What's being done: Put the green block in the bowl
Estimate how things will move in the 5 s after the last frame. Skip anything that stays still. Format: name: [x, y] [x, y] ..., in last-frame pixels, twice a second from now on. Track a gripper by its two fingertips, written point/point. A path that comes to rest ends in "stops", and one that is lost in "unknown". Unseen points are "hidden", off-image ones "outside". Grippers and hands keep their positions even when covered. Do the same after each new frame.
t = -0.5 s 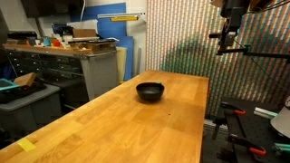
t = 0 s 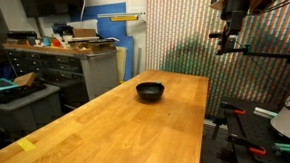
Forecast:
gripper: [223, 53]/[228, 50] [219, 53]/[223, 50] [205, 58]/[202, 57] [188, 59]/[181, 59] [175, 60]/[166, 60] [169, 65]/[159, 66] [166, 70]/[156, 71] [166, 75]/[156, 77] [166, 78]/[156, 80] [164, 83]/[156, 84] [161, 83]/[157, 84]

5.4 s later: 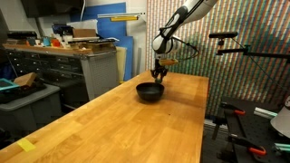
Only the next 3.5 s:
green block: [158, 81] [156, 76] [154, 73] [154, 79] [155, 87] [149, 92] stops
gripper: [161, 82]/[156, 83] [158, 76]/[154, 77] [156, 73]/[152, 75] [156, 79]/[152, 81] [157, 86]/[153, 88] [160, 88]/[152, 92] [155, 80]/[146, 84] [152, 70]/[142, 72]

